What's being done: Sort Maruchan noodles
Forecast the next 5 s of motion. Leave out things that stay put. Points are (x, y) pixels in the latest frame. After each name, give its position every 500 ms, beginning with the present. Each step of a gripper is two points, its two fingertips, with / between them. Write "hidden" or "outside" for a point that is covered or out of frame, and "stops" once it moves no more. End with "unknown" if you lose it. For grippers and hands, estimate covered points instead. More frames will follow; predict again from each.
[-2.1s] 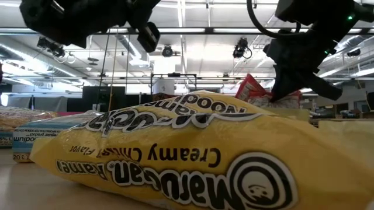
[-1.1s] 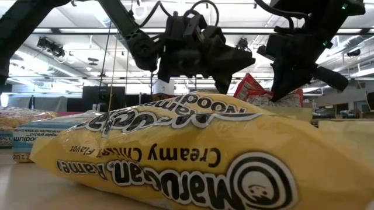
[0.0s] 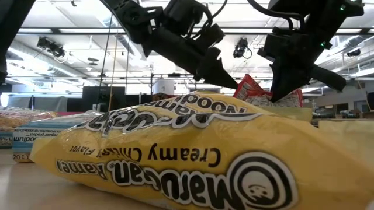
red ramen packet: (268, 104) (263, 106) (266, 109) (267, 109) (262, 109) (258, 109) (263, 110) (276, 110) (287, 110) (299, 111) (313, 112)
red ramen packet: hidden hidden (245, 110) (245, 110) (242, 110) (238, 110) (241, 110) (249, 109) (256, 108) (268, 108) (286, 110)
translucent yellow-green bin: (265, 126) (263, 126) (261, 125) (259, 125) (260, 125) (263, 124) (269, 123) (277, 123) (283, 124) (295, 125) (316, 125)
robot's left gripper: (235, 86)/(236, 86) (236, 103)/(237, 103) (237, 107)/(237, 107) (205, 87)/(205, 87) (217, 115)/(217, 115) (226, 113)/(227, 113) (230, 112)/(230, 112) (249, 98)/(249, 98) (229, 97)/(229, 97) (226, 133)/(227, 133) (270, 119)/(271, 119)
robot's right gripper: (271, 103)/(270, 103) (261, 97)/(261, 96) (249, 93)/(249, 93) (252, 87)/(248, 83) (293, 98)/(288, 98) (268, 123)/(265, 118) (287, 120)/(290, 121) (296, 119)/(299, 118) (320, 106)/(322, 107) (325, 129)/(325, 126) (336, 130)/(342, 130)

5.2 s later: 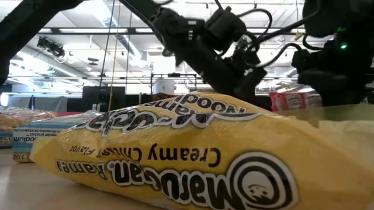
robot's left gripper: (262, 115)/(263, 115) (194, 111)/(194, 111) (172, 52)/(172, 50) (160, 45)/(160, 43) (160, 18)/(160, 17) (144, 11)/(145, 9) (143, 12)/(144, 9) (140, 16)/(141, 13) (145, 6)/(146, 3) outside outside
robot's right gripper: (327, 125)/(335, 123) (299, 80)/(305, 80) (215, 77)/(225, 81) (198, 117)/(212, 125) (203, 116)/(216, 122) (191, 94)/(196, 92) (194, 114)/(198, 111) (207, 130)/(208, 128) (229, 117)/(229, 117) (212, 110)/(210, 110) (221, 137)/(220, 136)

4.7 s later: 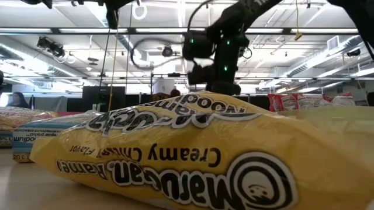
robot's right gripper: (213, 124)/(211, 123) (218, 129)/(218, 129) (248, 8)/(248, 9) outside outside outside outside outside outside outside outside

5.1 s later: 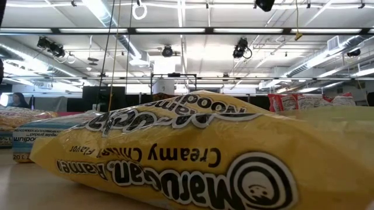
red ramen packet: (323, 113) (323, 113) (323, 113) (323, 113) (323, 113) (323, 113) (323, 113) (321, 113) (311, 113) stops
red ramen packet: (293, 112) (293, 112) (293, 112) (293, 112) (293, 112) (293, 112) (293, 112) (292, 112) (285, 112) stops
red ramen packet: hidden hidden (272, 3) (286, 21) (301, 38) (313, 57) (315, 83) (309, 95) (303, 100) (311, 89) (314, 94)
translucent yellow-green bin: (330, 126) (330, 126) (330, 126) (330, 126) (330, 126) (330, 126) (330, 126) (328, 126) (320, 126) stops
robot's left gripper: outside outside outside outside (226, 4)/(223, 12) (225, 15)/(238, 1) (218, 15)/(235, 0) (214, 10)/outside outside outside outside
robot's right gripper: outside outside outside outside (295, 12)/(294, 17) (300, 39)/(298, 45) (298, 67)/(298, 71) (293, 78)/(293, 83) (295, 79)/(295, 85) (320, 54)/(314, 60) (319, 84)/(313, 87)

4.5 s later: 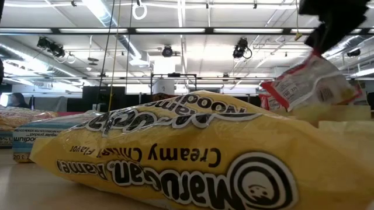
red ramen packet: (311, 113) (311, 113) (311, 113) (311, 113) (319, 111) (319, 111) (323, 111) (329, 111) (349, 111) (359, 111) (363, 111)
red ramen packet: (285, 112) (285, 112) (285, 112) (285, 112) (290, 111) (290, 111) (298, 111) (313, 111) (326, 111) (331, 111) (333, 111)
red ramen packet: (311, 89) (314, 94) (317, 99) (320, 104) (347, 105) (345, 105) (349, 105) (355, 106) (367, 105) (371, 104) (372, 104)
translucent yellow-green bin: (320, 126) (320, 126) (320, 126) (320, 126) (332, 125) (332, 125) (337, 125) (344, 125) (354, 125) (358, 125) (360, 125)
robot's right gripper: (320, 54)/(314, 60) (319, 84)/(313, 87) (337, 61)/(331, 66) (308, 89)/(306, 89) (337, 91)/(336, 92) (259, 76)/(259, 76) (247, 115)/(247, 115) (295, 128)/(295, 128) (310, 125)/(310, 125) (272, 106)/(272, 106) (245, 117)/(254, 117)

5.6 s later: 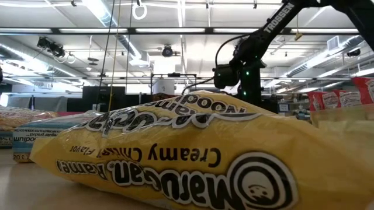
yellow ramen packet: hidden (217, 86) (200, 47) (177, 17) (159, 24) (141, 40) (124, 56) (125, 72) (126, 89) (127, 105) (142, 108)
robot's left gripper: outside outside outside outside (182, 15)/(173, 3) (173, 22)/(170, 19) (132, 58)/(129, 58) (103, 85)/(103, 86) (105, 105)/(105, 106) (137, 102)/(137, 102) (149, 108)/(148, 106)
robot's right gripper: (250, 135)/(255, 132) (231, 102)/(231, 102) (203, 15)/(203, 16) outside outside outside outside outside outside/(224, 1) outside/(222, 0) outside

